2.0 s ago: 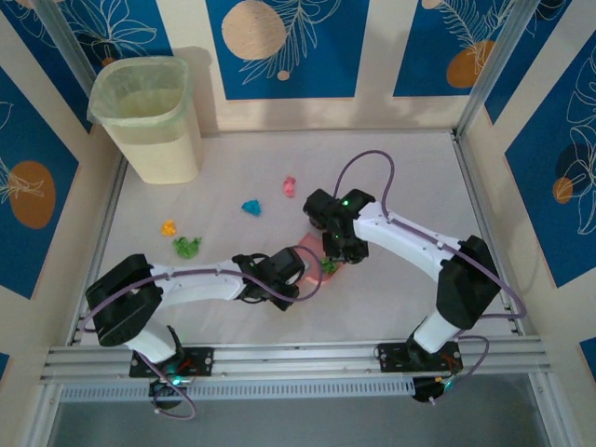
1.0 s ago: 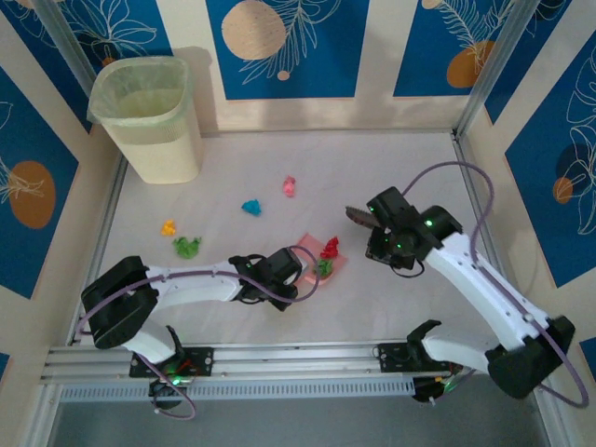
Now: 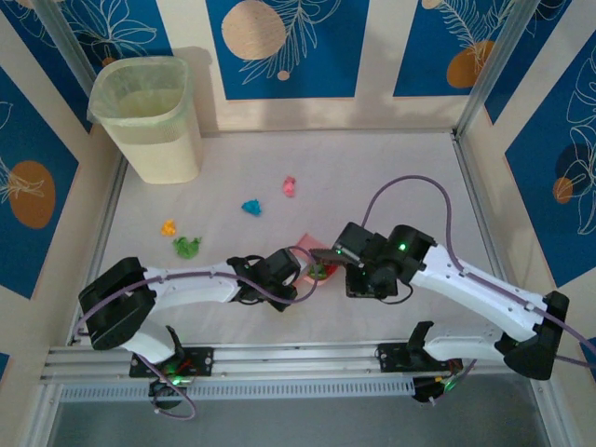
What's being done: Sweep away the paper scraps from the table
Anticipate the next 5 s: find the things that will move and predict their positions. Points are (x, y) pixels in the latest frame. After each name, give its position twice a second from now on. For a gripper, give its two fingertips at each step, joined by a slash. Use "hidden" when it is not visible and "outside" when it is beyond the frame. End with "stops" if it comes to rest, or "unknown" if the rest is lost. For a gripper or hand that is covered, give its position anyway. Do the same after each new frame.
pink dustpan: (312, 264) (307, 255) (303, 246) (279, 209) (234, 147) (195, 88) (158, 65) (156, 61) (154, 58) (152, 54) (158, 55)
dark brown hand brush: (334, 259) (355, 249) (377, 239) (363, 235) (343, 237) (330, 240) (329, 239) (332, 241) (336, 243) (340, 245) (348, 239)
red paper scrap: (328, 265) (323, 254) (318, 243) (292, 205) (244, 140) (191, 84) (141, 68) hidden hidden hidden hidden
green paper scrap: (318, 271) (313, 262) (309, 253) (283, 217) (238, 153) (189, 98) (146, 80) hidden hidden hidden hidden
robot's left gripper: (285, 291)/(290, 295) (285, 291)/(290, 295) (280, 282)/(285, 286) (260, 258)/(267, 261) (224, 190)/(232, 191) (192, 133)/(200, 131) (167, 104)/(171, 99) (170, 77)/(171, 70) (168, 76)/(166, 69) (166, 79)/(163, 73) (162, 83)/(160, 77)
robot's right gripper: (355, 290)/(366, 290) (377, 272)/(387, 276) (388, 275)/(397, 280) (374, 271)/(383, 274) (358, 279)/(367, 280) (349, 280)/(358, 281) (348, 282)/(357, 282) (349, 283)/(358, 283) (355, 285)/(364, 286) (357, 286)/(367, 287) (365, 282)/(375, 283)

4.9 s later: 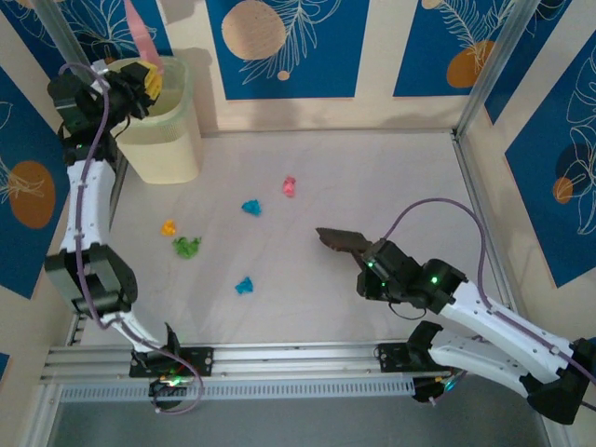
pink dustpan: (143, 39) (218, 116) (259, 221) (252, 231) (247, 235) (246, 234) (272, 255) (298, 276) (301, 277) (301, 268) (301, 260)
dark brown hand brush: (346, 243) (355, 222) (337, 197) (312, 179) (296, 175) (305, 203) (338, 209) (370, 215) (356, 224) (342, 236) (328, 249)
pink paper scrap: (290, 186) (290, 186) (290, 186) (290, 186) (290, 188) (299, 213) (306, 225) (314, 237) (313, 241) (312, 246) (311, 251)
robot's left gripper: (159, 75)/(156, 68) (217, 164)/(219, 161) (242, 260)/(248, 260) (233, 276)/(239, 277) (231, 273)/(238, 274) (230, 272)/(237, 273) (243, 284)/(248, 286) (266, 306)/(271, 310) (269, 305)/(275, 309) (272, 295)/(278, 299) (275, 287)/(280, 290)
robot's right gripper: (363, 283)/(372, 284) (369, 268)/(378, 270) (352, 234)/(362, 235) (320, 195)/(329, 195) (308, 195)/(317, 194) (322, 233)/(331, 231) (347, 266)/(357, 265) (377, 253)/(387, 257) (362, 240)/(372, 241) (349, 246)/(359, 245) (351, 273)/(361, 270)

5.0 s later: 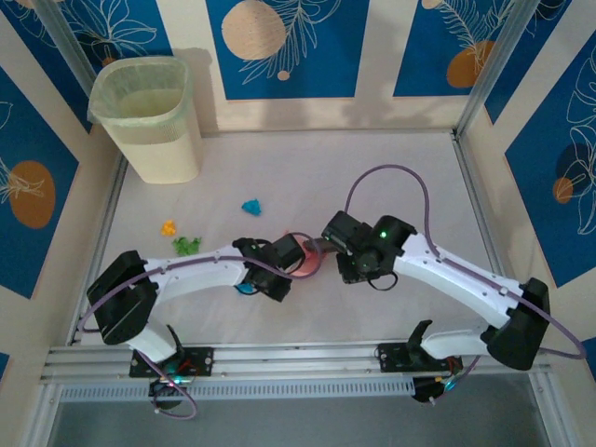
pink dustpan: (301, 260) (280, 245) (260, 230) (227, 215) (209, 211) (211, 213) (225, 218) (245, 225) (288, 257) (314, 275) (320, 274)
dark brown hand brush: (328, 249) (329, 241) (331, 232) (290, 261) (256, 291) (275, 274) (316, 246) (361, 226) (383, 221) (372, 221) (354, 233)
pink paper scrap: (311, 251) (290, 237) (269, 222) (232, 206) (210, 202) (208, 206) (217, 211) (231, 218) (275, 245) (302, 261) (311, 260)
blue paper scrap: (244, 286) (244, 286) (244, 286) hidden hidden hidden hidden (341, 235) (341, 235) (341, 235) (339, 240)
robot's left gripper: (275, 287)/(280, 290) (274, 286)/(279, 289) (258, 267)/(264, 270) (216, 255)/(222, 256) (202, 247)/(209, 247) (206, 253)/(213, 252) (213, 255)/(220, 255) (227, 261)/(233, 262) (260, 289)/(266, 292) (284, 304)/(288, 309) (291, 302)/(296, 307)
robot's right gripper: (351, 272)/(361, 270) (357, 276)/(367, 274) (371, 273)/(380, 272) (337, 291)/(345, 287) (301, 318)/(306, 308) (312, 304)/(317, 295) (352, 275)/(362, 272) (371, 259)/(380, 262) (389, 253)/(398, 257) (381, 248)/(391, 250) (367, 255)/(377, 255)

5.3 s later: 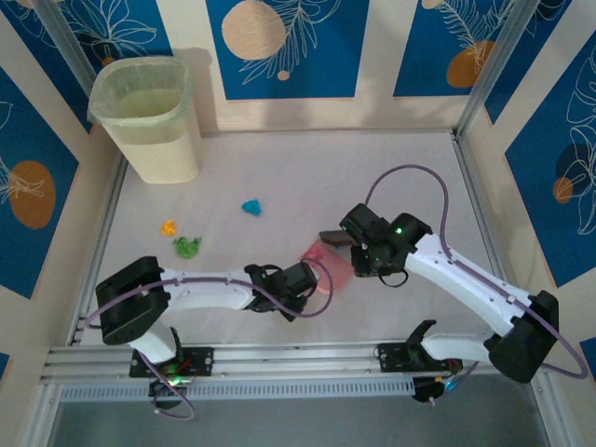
pink dustpan: (322, 271) (319, 266) (308, 256) (279, 231) (247, 177) (220, 110) (201, 93) (182, 76) (165, 63) (152, 53) (146, 45)
dark brown hand brush: (343, 242) (340, 255) (357, 233) (366, 218) (350, 227) (327, 241) (325, 237) (322, 233) stops
pink paper scrap: (315, 258) (309, 256) (297, 249) (265, 228) hidden hidden hidden hidden hidden hidden hidden
blue paper scrap: (337, 244) (329, 258) (316, 251) (285, 227) (250, 177) (219, 115) hidden hidden hidden (140, 69) hidden
robot's left gripper: (293, 298)/(298, 303) (292, 294)/(298, 298) (287, 292)/(292, 295) (263, 277)/(269, 280) (222, 232)/(230, 233) (217, 157)/(224, 156) (190, 115)/(195, 112) (177, 96)/(180, 91) (179, 84)/(179, 78) (167, 81)/(165, 75) (163, 76)/(161, 70)
robot's right gripper: (363, 267)/(373, 266) (364, 286)/(375, 286) (377, 279)/(387, 279) (393, 257)/(403, 259) (363, 271)/(372, 271) (352, 279)/(360, 279) (345, 279)/(353, 277) stops

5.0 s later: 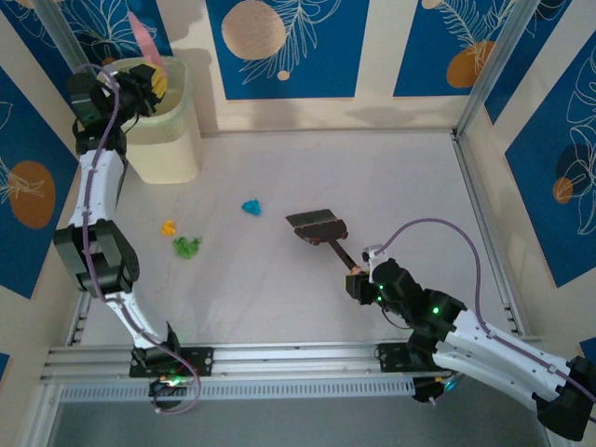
pink dustpan: (146, 45) (151, 51) (202, 67) (270, 144) (265, 227) (259, 246) (255, 251) (249, 252) stops
dark brown hand brush: (321, 232) (321, 232) (324, 231) (330, 229) (344, 226) (345, 210) (301, 194) (254, 196) (259, 217) (271, 230) (282, 229)
blue paper scrap: (251, 207) (251, 207) (251, 207) (251, 207) (251, 207) (251, 207) (251, 207) (252, 208) (260, 225) (267, 240) (267, 243)
robot's left gripper: (164, 76)/(161, 70) (166, 84)/(163, 78) (212, 94)/(212, 88) (265, 200)/(270, 199) (245, 273)/(251, 274) (244, 285)/(250, 287) (235, 288)/(241, 290) stops
robot's right gripper: (348, 276)/(356, 274) (348, 277)/(357, 275) (349, 277)/(357, 275) (353, 274)/(361, 272) (360, 272)/(369, 272) (369, 251)/(379, 253) (316, 217)/(326, 216) (273, 219)/(282, 216) (285, 240)/(293, 237) (297, 262)/(306, 259) (311, 240)/(320, 239)

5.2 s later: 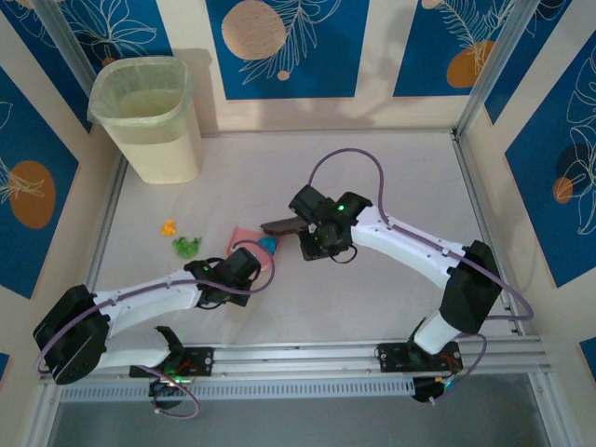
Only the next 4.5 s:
pink dustpan: (250, 252) (251, 251) (251, 247) (252, 243) (239, 206) (223, 161) (207, 115) (184, 94) (172, 75) (173, 71)
dark brown hand brush: (288, 228) (291, 242) (316, 236) (341, 230) (336, 231) (322, 234) (308, 236) stops
blue paper scrap: (267, 245) (262, 250) (261, 248) (259, 245) (243, 210) (223, 167) (203, 123) (171, 102) (153, 85) hidden
robot's left gripper: (237, 286)/(243, 288) (237, 286)/(243, 288) (240, 283)/(246, 285) (239, 281)/(245, 283) (238, 258)/(245, 259) (232, 217)/(239, 218) (203, 163)/(211, 162) (182, 133)/(188, 129) (177, 109)/(182, 104) (180, 98)/(182, 92)
robot's right gripper: (311, 253)/(320, 251) (309, 275)/(318, 271) (347, 253)/(357, 253) (366, 267)/(375, 268) (348, 279)/(356, 278) (338, 280)/(345, 278) stops

